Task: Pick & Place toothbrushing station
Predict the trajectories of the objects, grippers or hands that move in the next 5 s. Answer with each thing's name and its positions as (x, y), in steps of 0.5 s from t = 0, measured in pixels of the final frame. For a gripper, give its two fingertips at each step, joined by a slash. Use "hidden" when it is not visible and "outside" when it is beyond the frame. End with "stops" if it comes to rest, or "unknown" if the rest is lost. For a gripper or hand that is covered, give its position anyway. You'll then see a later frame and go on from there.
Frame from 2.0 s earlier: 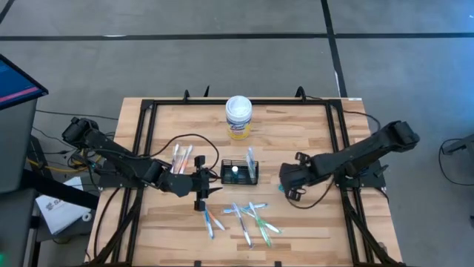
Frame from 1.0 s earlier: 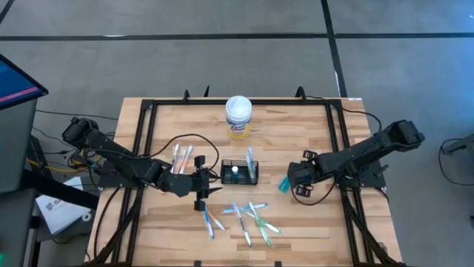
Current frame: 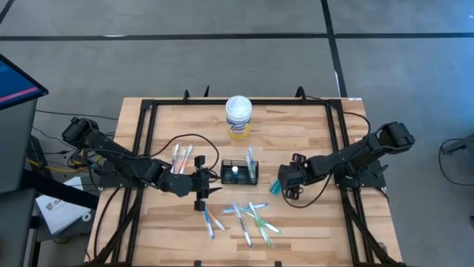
small teal mouthwash bottle: (278, 186) (275, 187) (275, 188) (275, 188) (274, 187) (274, 187) (273, 186) (273, 186) (272, 186) (268, 186) (259, 184)
robot's left gripper: (222, 179)/(222, 187) (222, 179)/(222, 187) (222, 179)/(222, 187) (222, 179)/(222, 187) (222, 179)/(222, 187) (222, 179)/(222, 187) (222, 179)/(222, 187) (222, 179)/(222, 187) (222, 179)/(222, 187) (224, 182)/(224, 190) (237, 181)/(236, 188)
robot's right gripper: (285, 182)/(287, 173) (279, 186)/(280, 177) (280, 187)/(279, 177) (280, 186)/(278, 176) (281, 186)/(278, 177) (279, 187)/(276, 180) (278, 187)/(277, 181) (278, 187)/(278, 183) (278, 187)/(277, 183) (274, 186)/(274, 182) (265, 185)/(264, 180)

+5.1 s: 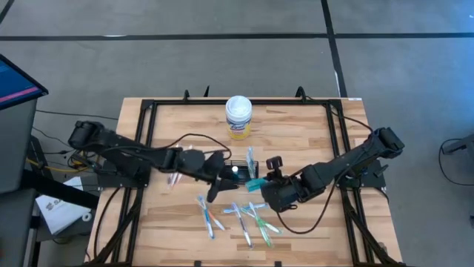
small teal mouthwash bottle: (258, 183) (255, 182) (251, 181) (248, 181) (244, 183) (240, 184) (238, 185) (237, 186) (240, 181) (238, 177) (230, 171)
robot's left gripper: (239, 180)/(239, 186) (244, 171)/(244, 176) (245, 175)/(245, 178) (245, 177)/(245, 180) (242, 182)/(242, 184) (238, 188)/(239, 190) (237, 190)/(237, 192) (237, 190)/(237, 192) (239, 187)/(239, 189) (237, 183)/(237, 186) (231, 173)/(231, 177)
robot's right gripper: (264, 183)/(263, 178) (262, 181)/(261, 176) (257, 180)/(256, 176) (254, 178)/(253, 174) (251, 179)/(250, 176) (245, 181)/(243, 177) (243, 181)/(241, 177) (245, 184)/(241, 178) (253, 184)/(251, 178) (256, 183)/(257, 177) (254, 173)/(255, 170)

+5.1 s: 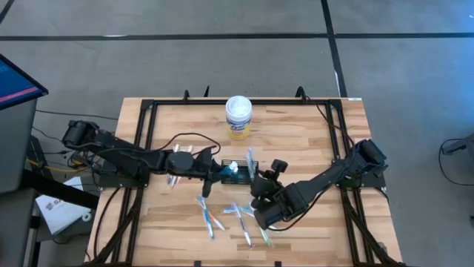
small teal mouthwash bottle: (229, 170) (229, 169) (229, 170) (231, 170) (233, 172) (234, 175) (234, 175) (235, 175) (237, 176) stops
robot's left gripper: (230, 172)/(230, 175) (231, 170)/(231, 174) (232, 171)/(232, 175) (234, 172)/(234, 175) (236, 173)/(237, 177) (238, 176)/(238, 180) (238, 176)/(238, 180) (239, 175)/(239, 179) (244, 177)/(244, 181) stops
robot's right gripper: (255, 173)/(257, 169) (266, 172)/(268, 170) (273, 172)/(273, 171) (262, 181)/(262, 181) (249, 182)/(249, 181) (246, 179)/(248, 173) (244, 178)/(247, 167) stops

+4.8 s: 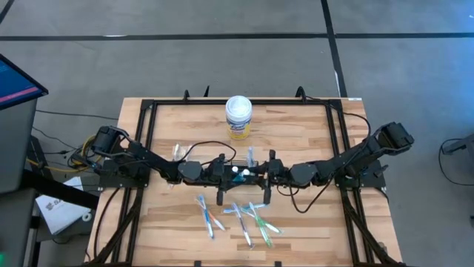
robot's left gripper: (245, 177)/(245, 181) (245, 177)/(245, 181) (245, 176)/(245, 182) (233, 172)/(232, 179) (226, 174)/(225, 180) stops
robot's right gripper: (244, 175)/(245, 170) (243, 176)/(244, 172) (243, 177)/(244, 173) (244, 173)/(244, 169) (245, 166)/(247, 162) (239, 169)/(240, 165) (237, 171)/(239, 167) (237, 172)/(239, 168) (237, 173)/(239, 168) (238, 186)/(240, 180) (250, 206)/(252, 201)

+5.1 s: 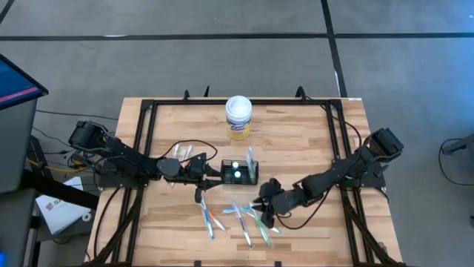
green and white toothbrush: (261, 220) (261, 220) (260, 221) (260, 221) (258, 221) (256, 214) (256, 200) (255, 189) (250, 185) (250, 172) (252, 163)
green and white toothbrush: (260, 225) (260, 225) (259, 220) (258, 216) (256, 211) stops
purple and white toothbrush: (242, 225) (242, 225) (241, 228) (240, 232) (241, 237) stops
robot's right gripper: (252, 207)/(254, 203) (255, 211)/(257, 206) (255, 214)/(257, 210) (251, 217)/(252, 213) (249, 217)/(249, 217) (245, 210)/(245, 210) (247, 195)/(247, 195) (247, 183)/(247, 183) (243, 176)/(243, 176) (246, 167)/(246, 167) (259, 157)/(259, 157)

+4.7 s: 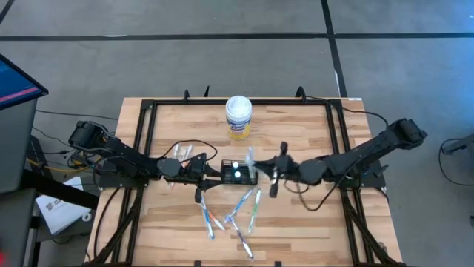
robot's right gripper: (254, 164)/(254, 164) (255, 154)/(255, 154) (255, 150)/(255, 150) (253, 149)/(253, 149) (252, 151)/(252, 151) (251, 155)/(251, 155) (251, 157)/(251, 157) (251, 160)/(251, 160) (252, 163)/(252, 162) (252, 165)/(254, 160) (257, 165)/(259, 160)

